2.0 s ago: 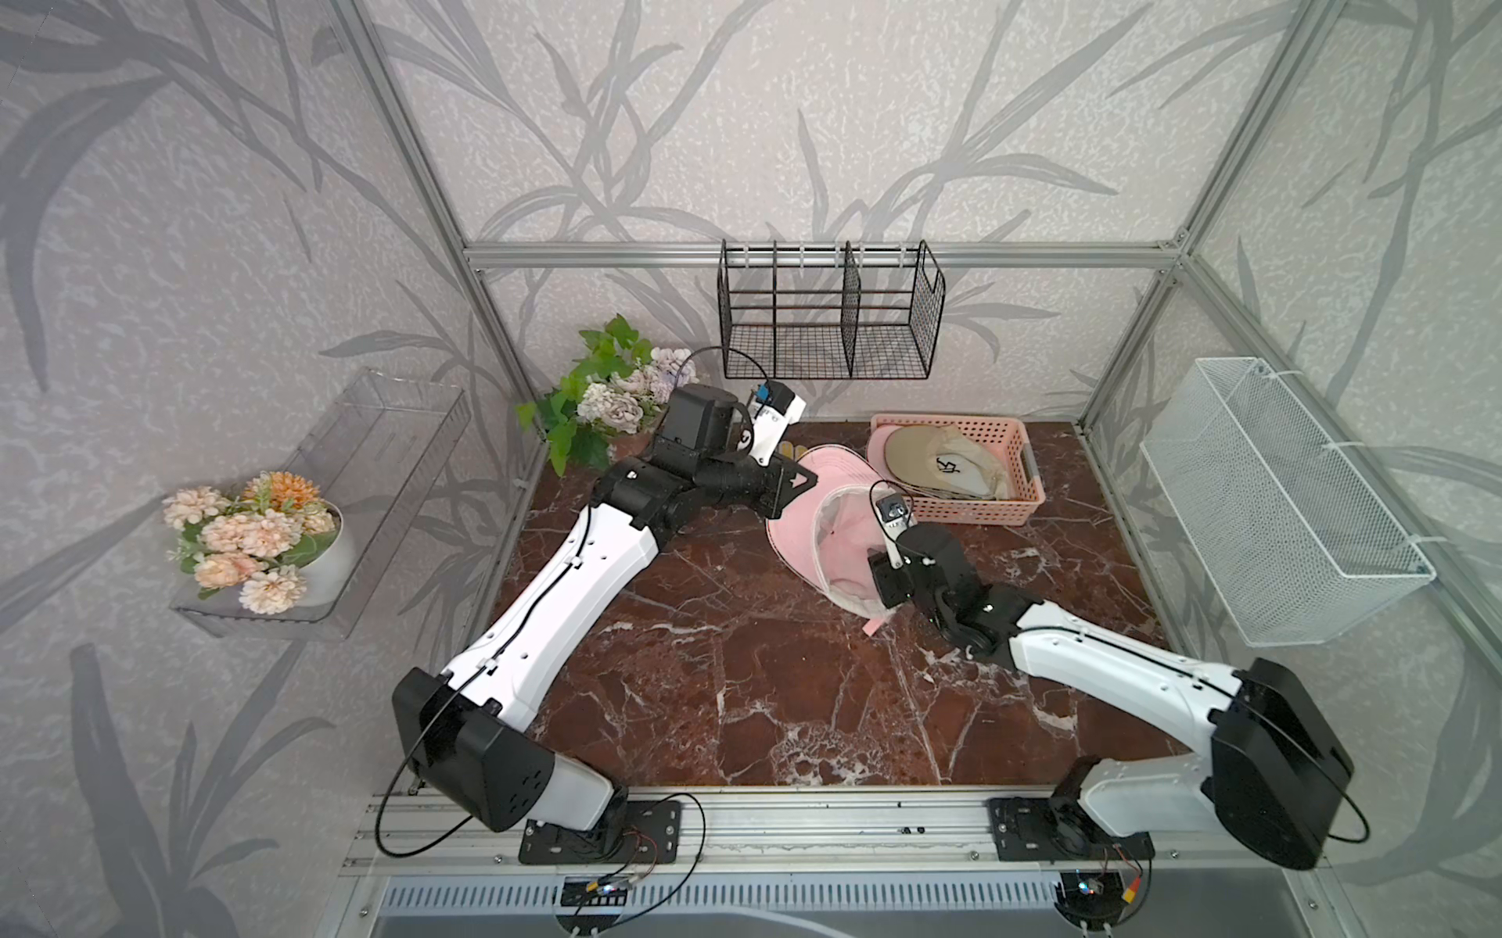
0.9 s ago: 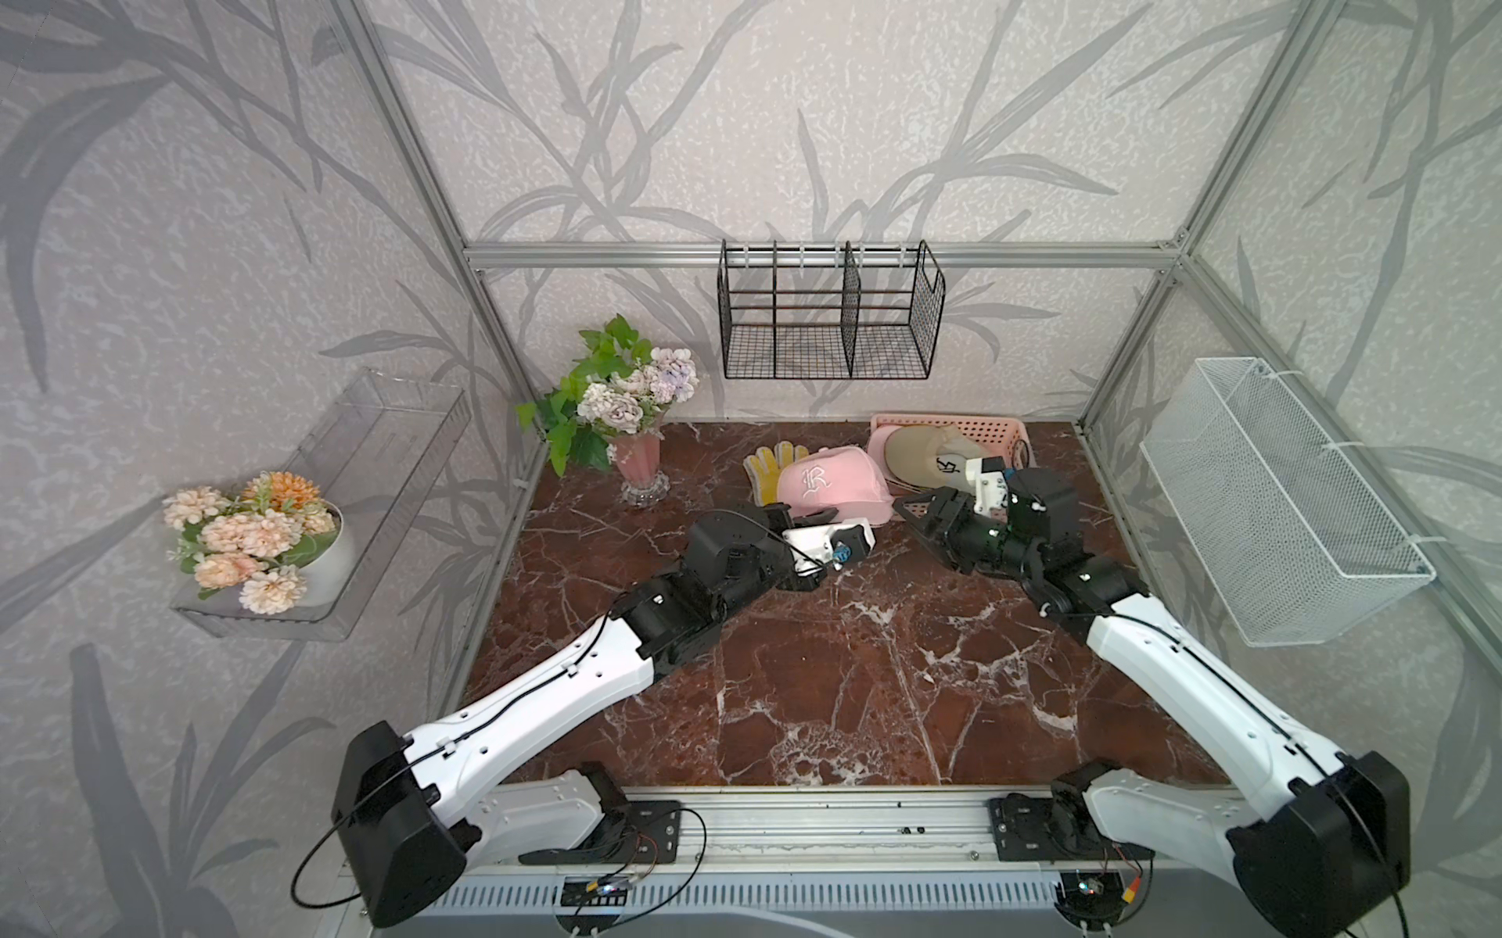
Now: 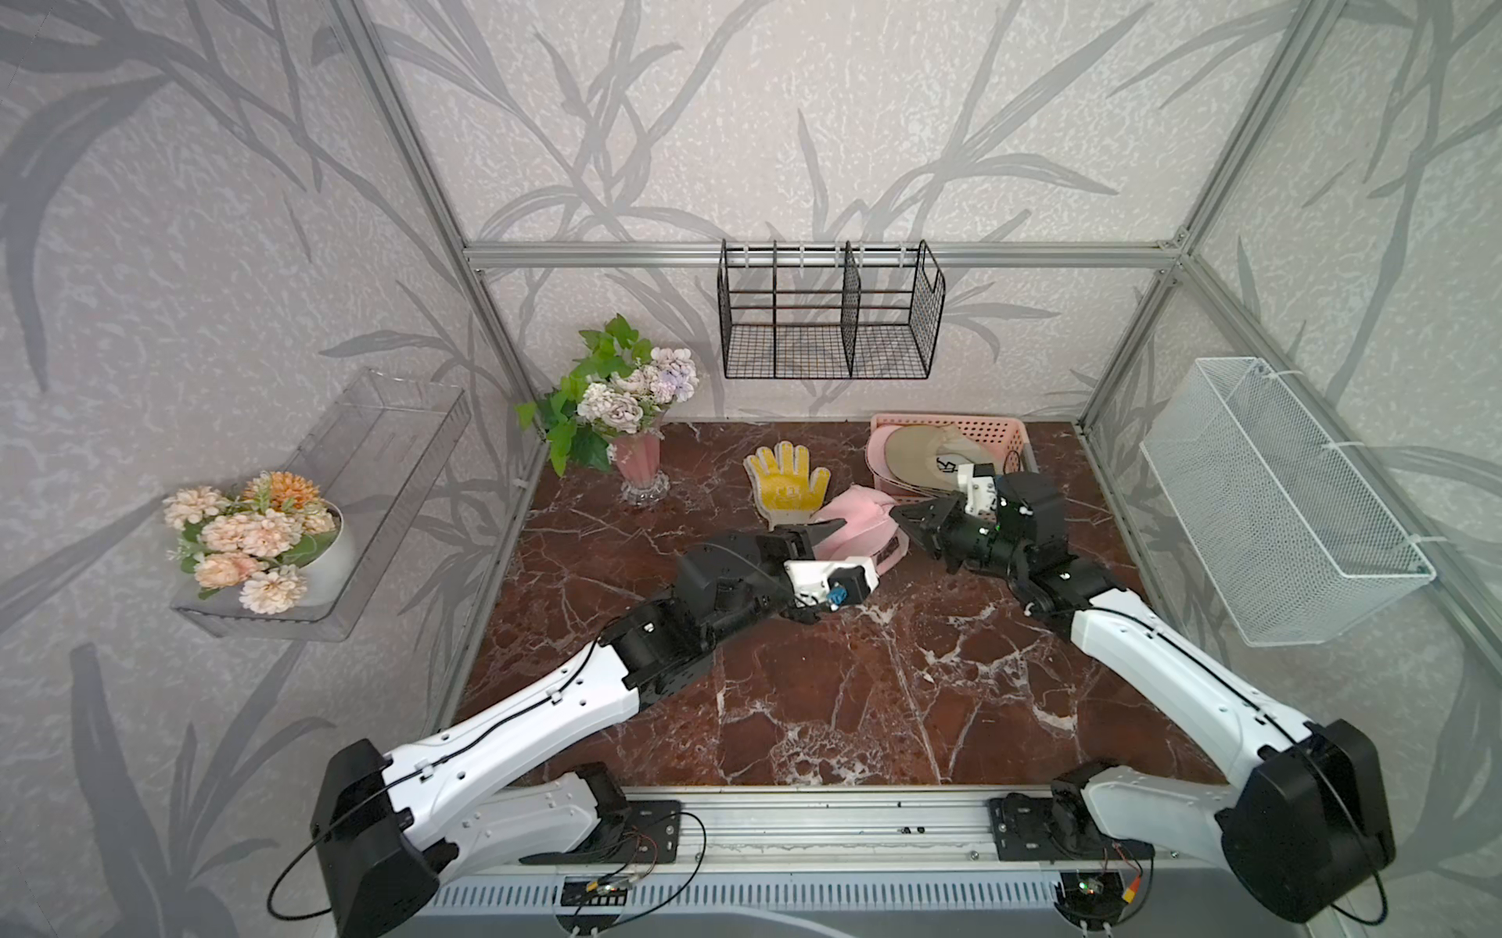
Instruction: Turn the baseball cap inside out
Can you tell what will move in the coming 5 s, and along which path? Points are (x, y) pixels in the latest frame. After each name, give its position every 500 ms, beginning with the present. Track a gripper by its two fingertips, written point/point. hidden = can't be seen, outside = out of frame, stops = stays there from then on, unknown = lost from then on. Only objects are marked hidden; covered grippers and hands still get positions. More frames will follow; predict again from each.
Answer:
pink baseball cap with white logo: (854, 532) (786, 577) (709, 605) (713, 636) (717, 659) (723, 651) stops
robot's left gripper: (841, 521)/(853, 565) (745, 482)/(810, 532) (672, 480)/(748, 497) (691, 487)/(765, 505) (698, 487)/(771, 506) (696, 487)/(770, 505) (697, 495)/(763, 502) (691, 507)/(751, 506) stops
robot's right gripper: (891, 512)/(891, 514) (809, 547)/(810, 548) (729, 580)/(730, 580) (759, 610)/(761, 610) (754, 632)/(756, 632) (762, 636)/(781, 633) (835, 538)/(863, 537) (916, 479)/(948, 478) (925, 494)/(948, 481) (931, 490)/(945, 479) (941, 475)/(942, 474)

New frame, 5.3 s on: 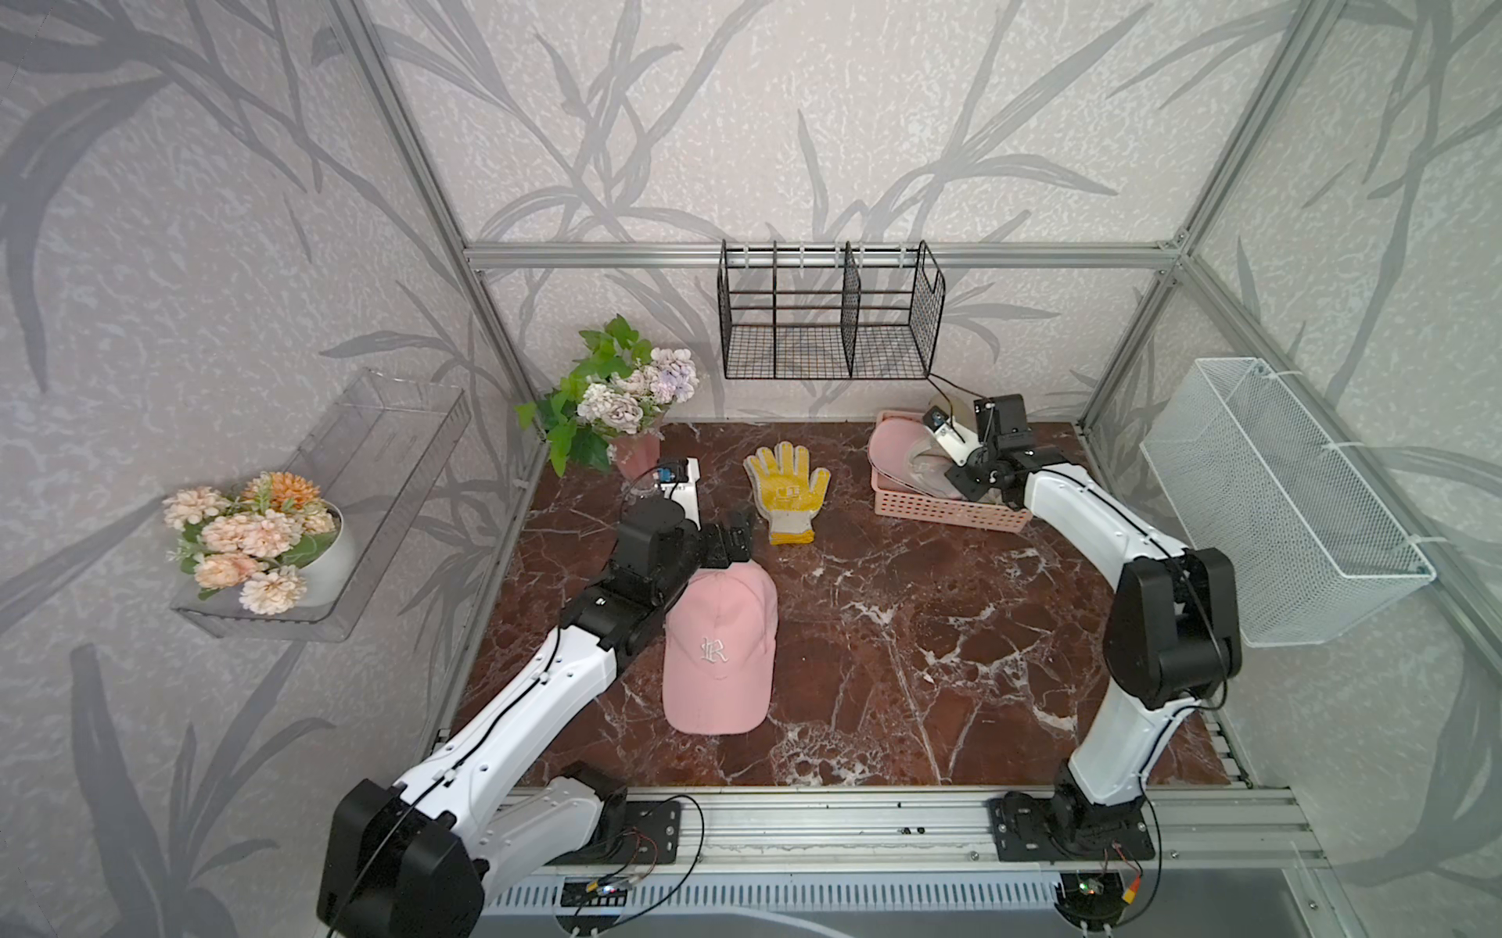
beige baseball cap: (965, 460) (977, 395) (905, 492) (877, 558) (887, 557) (898, 556) (904, 556) (906, 556) (908, 556) (904, 542) (895, 532)
robot's left gripper: (691, 509)/(750, 509) (706, 494)/(763, 508) (799, 437)/(845, 498) (842, 454)/(857, 522) (861, 497)/(859, 545) (852, 544)/(852, 546) (844, 530)/(845, 537) (853, 490)/(858, 542) (858, 533)/(859, 535) (852, 538)/(853, 540) (847, 553)/(849, 555)
robot's right gripper: (961, 457)/(962, 455) (987, 405)/(989, 404) (934, 494)/(935, 493) (900, 541)/(901, 540) (893, 550)/(894, 548) (895, 545)/(902, 533) (906, 536)/(907, 535) (895, 544)/(896, 543) (895, 542)/(896, 541) (905, 526)/(933, 506) (954, 505)/(989, 498)

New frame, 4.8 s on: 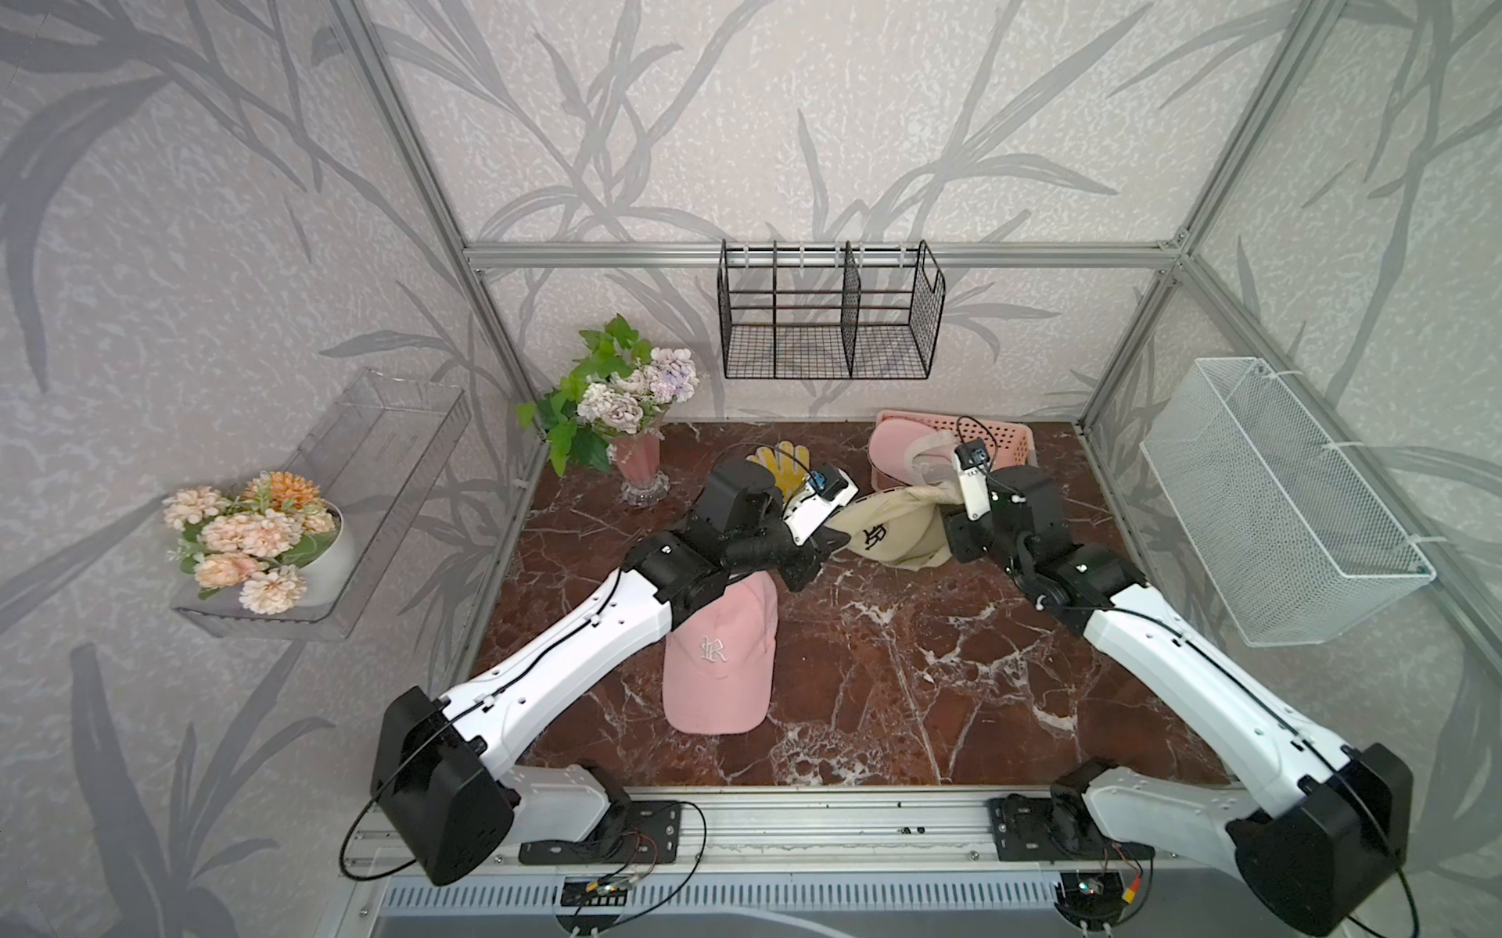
beige baseball cap: (899, 528) (889, 539) (871, 530) (872, 531) (873, 532) (877, 534) (863, 527) (846, 520) (844, 501) (840, 497) (858, 492)
robot's left gripper: (844, 535)/(845, 537) (846, 550)/(847, 551) (831, 540)/(833, 540) (836, 537)/(838, 537) (841, 540)/(843, 541) (846, 545)/(848, 545) (817, 530)/(819, 530) (813, 532)/(815, 532) (822, 516)/(823, 514) (821, 520)/(822, 518) (802, 511)/(838, 487)
robot's right gripper: (942, 506)/(977, 495) (941, 510)/(977, 504) (946, 510)/(972, 500) (902, 562)/(914, 549) (897, 536)/(922, 533) (895, 529)/(923, 527) (886, 538)/(887, 538) (912, 523)/(923, 519) (856, 601)/(881, 562) (850, 561)/(873, 537) (882, 526)/(883, 525)

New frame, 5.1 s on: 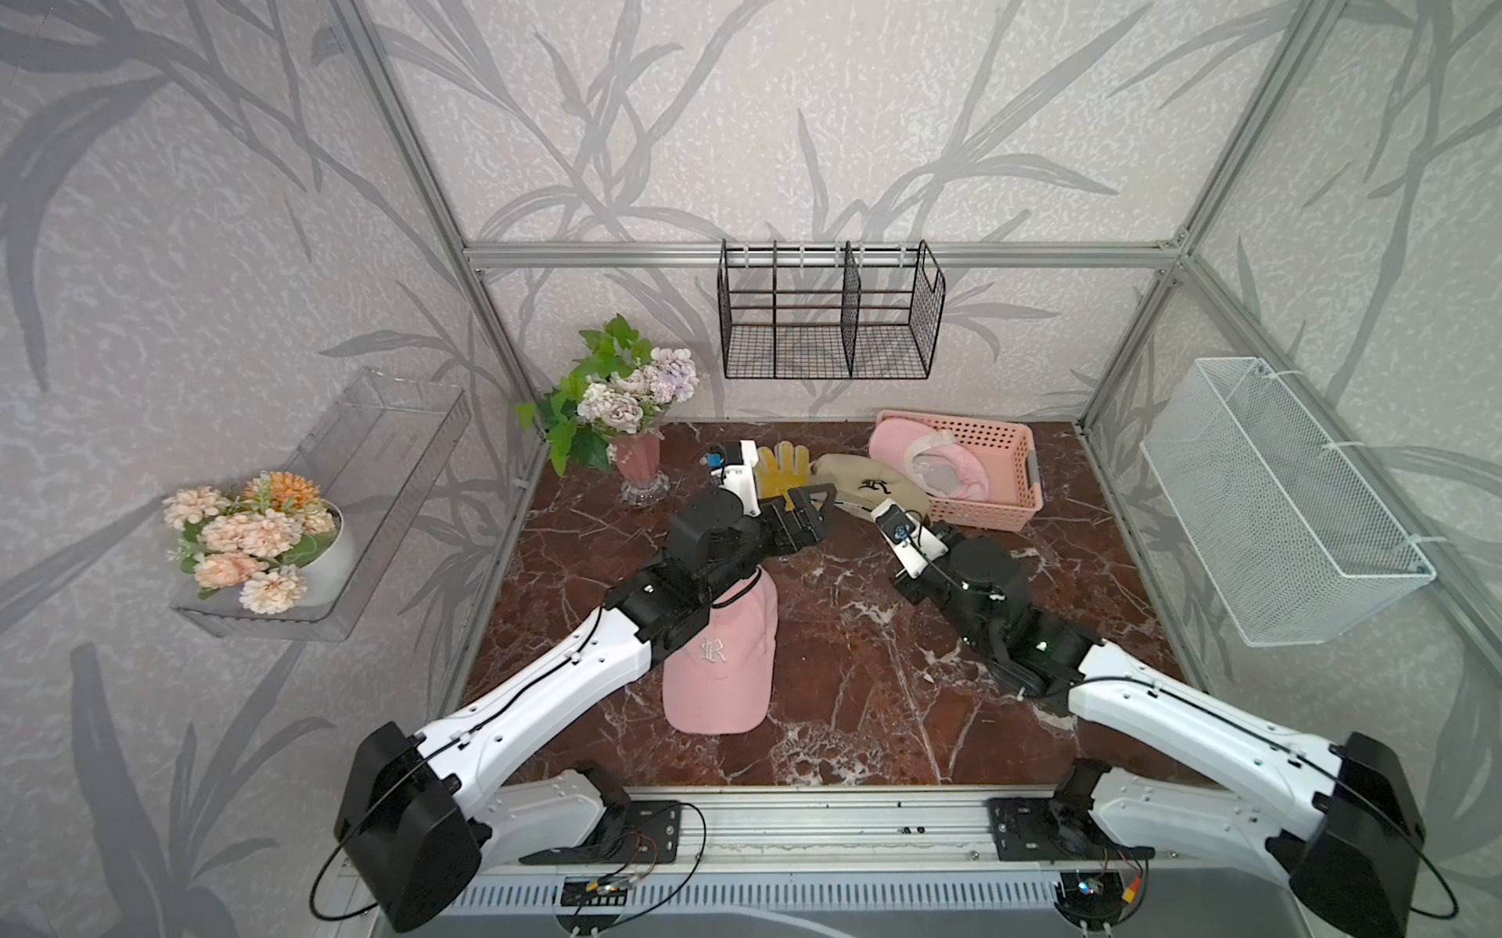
beige baseball cap: (866, 490) (861, 537) (864, 553) (864, 550) (859, 549) (861, 558) (860, 556) (845, 554) (847, 529) (845, 518) (847, 515)
robot's left gripper: (783, 500)/(831, 489) (804, 472)/(845, 519) (846, 518)/(855, 539) (847, 531)/(848, 533) (835, 489)/(853, 540) (860, 502)/(869, 546) (857, 526)/(858, 528) (834, 511)/(835, 513) (829, 490)/(830, 492) stops
robot's right gripper: (892, 520)/(894, 518) (896, 540)/(897, 538) (882, 554)/(883, 553) (885, 565)/(899, 549) (901, 561)/(902, 560) (894, 564)/(896, 562) (884, 580)/(893, 567) (871, 593)/(880, 573) (871, 600)/(878, 584) (880, 557)/(881, 557) (921, 506)/(922, 505)

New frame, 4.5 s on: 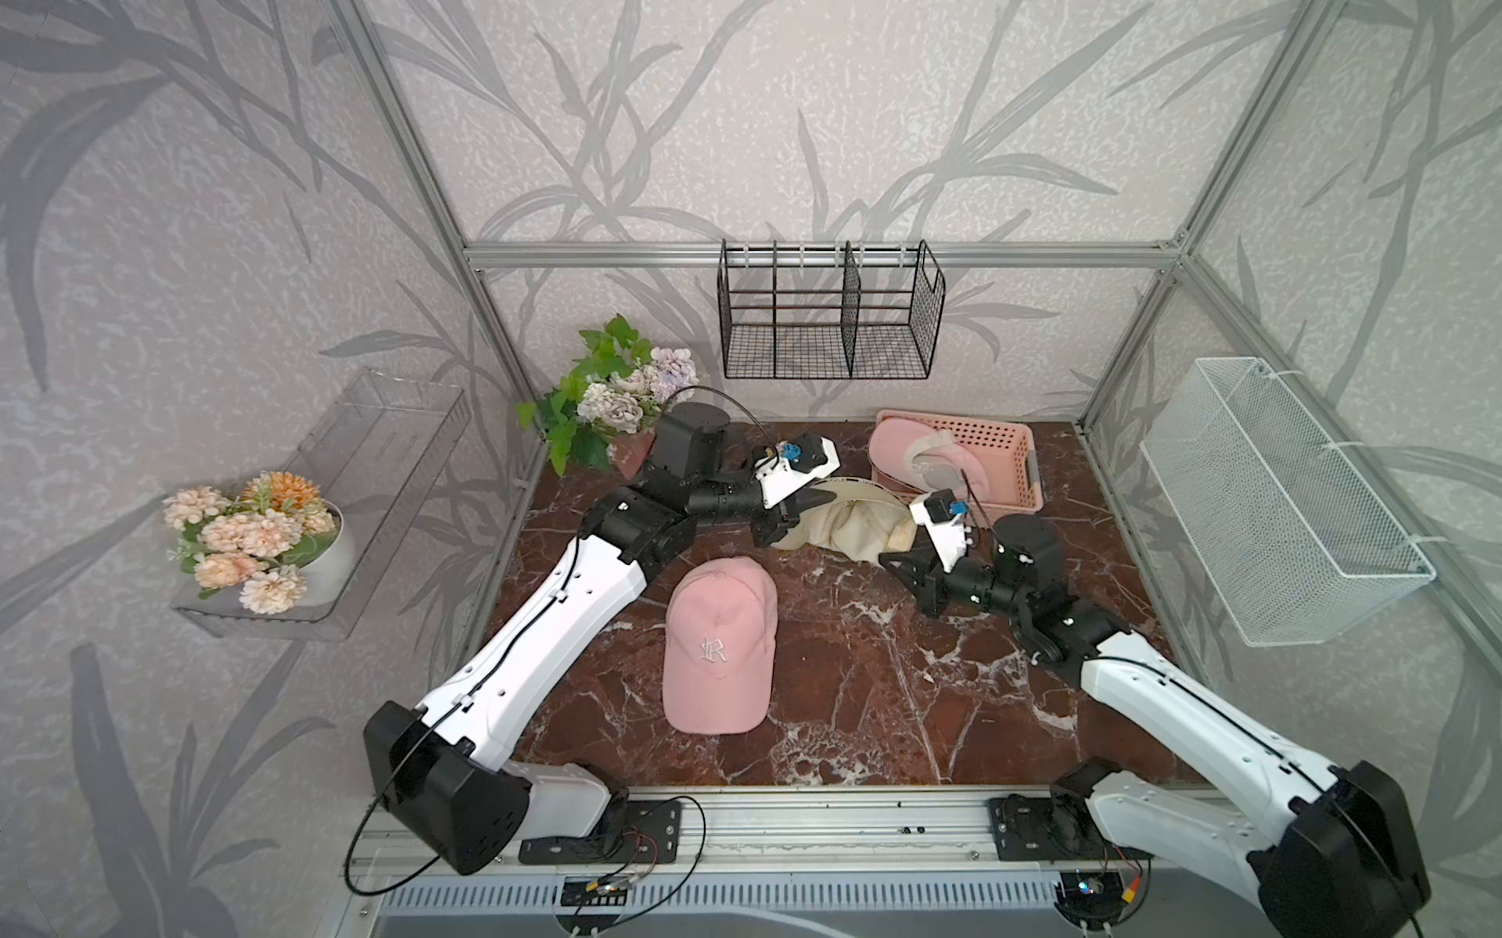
beige baseball cap: (845, 518) (847, 515) (847, 511) (849, 503) (859, 497) (871, 496) (875, 492) (865, 488) (842, 488) stops
robot's left gripper: (833, 493)/(834, 496) (833, 486)/(834, 489) (822, 473)/(824, 475) (813, 466)/(815, 467) (827, 461)/(829, 463) (824, 460)/(826, 461) (840, 466)/(842, 467) (825, 471)/(826, 470) (802, 482)/(803, 481) stops
robot's right gripper: (879, 559)/(880, 558) (919, 510)/(920, 510) (921, 508)/(928, 508) (926, 526)/(946, 526) (926, 541)/(927, 540) (928, 540)/(929, 540) (922, 551)/(946, 545) (893, 565)/(920, 542) (879, 539)/(904, 525) (899, 528)/(920, 519) (909, 516)/(921, 512)

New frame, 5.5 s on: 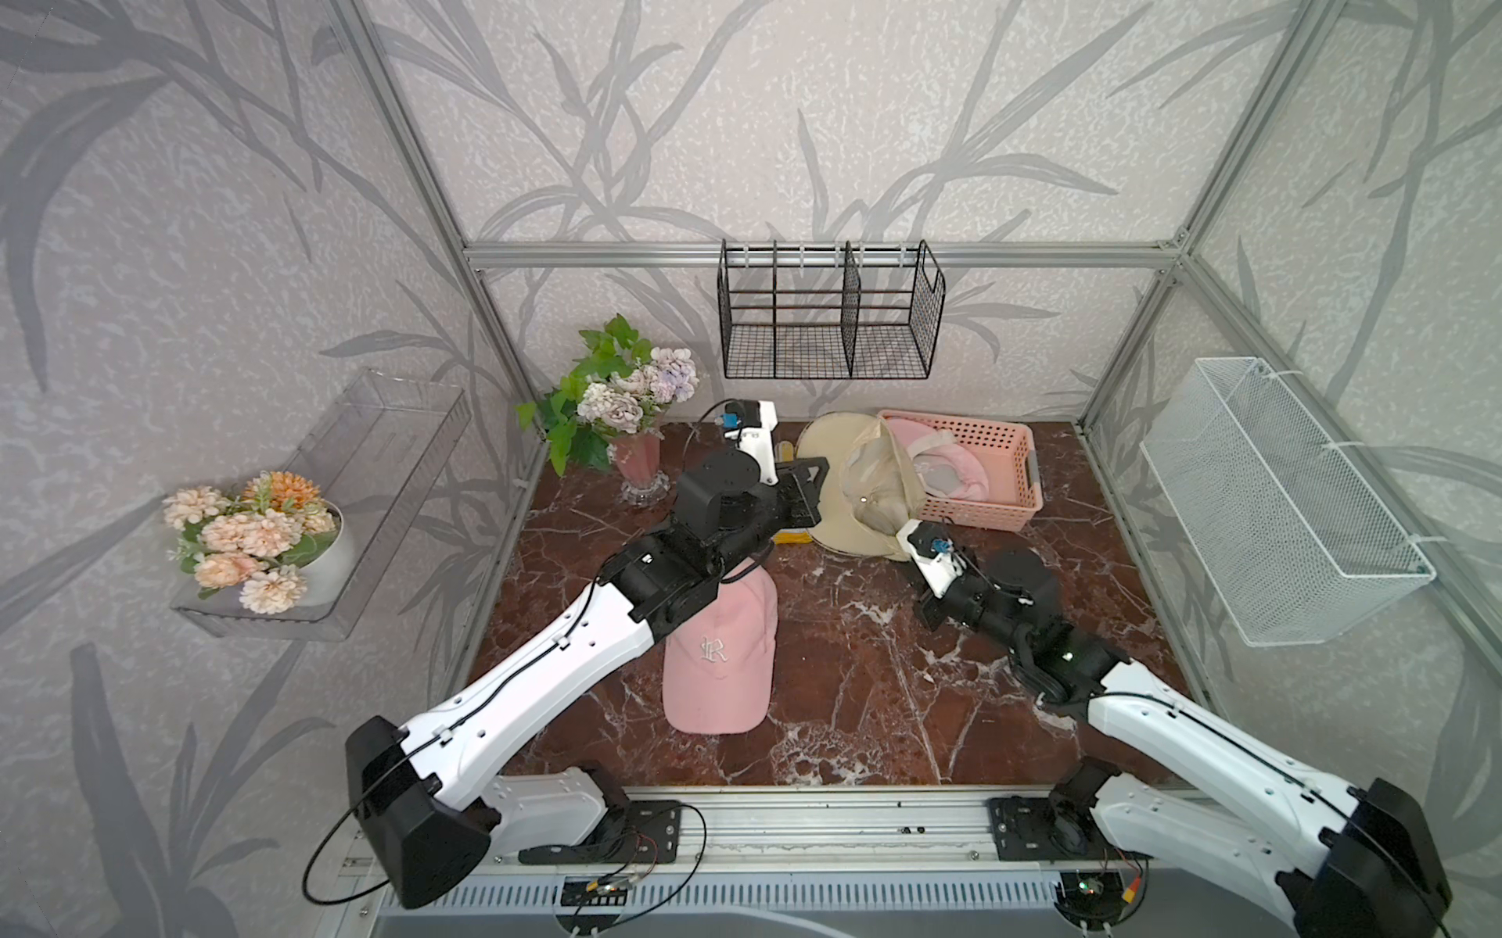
beige baseball cap: (857, 485) (859, 504) (841, 480) (834, 474) (837, 476) (838, 476) (850, 476) (836, 495) (828, 492) (845, 509) (855, 521)
robot's right gripper: (887, 557)/(889, 555) (853, 617)/(853, 614) (867, 603)/(884, 576) (853, 567)/(877, 548) (886, 536)/(907, 528) (899, 523)/(903, 522) (856, 572)/(858, 569) (842, 611)/(847, 601) (863, 602)/(882, 586) (882, 549)/(910, 534) (928, 499)/(931, 498)

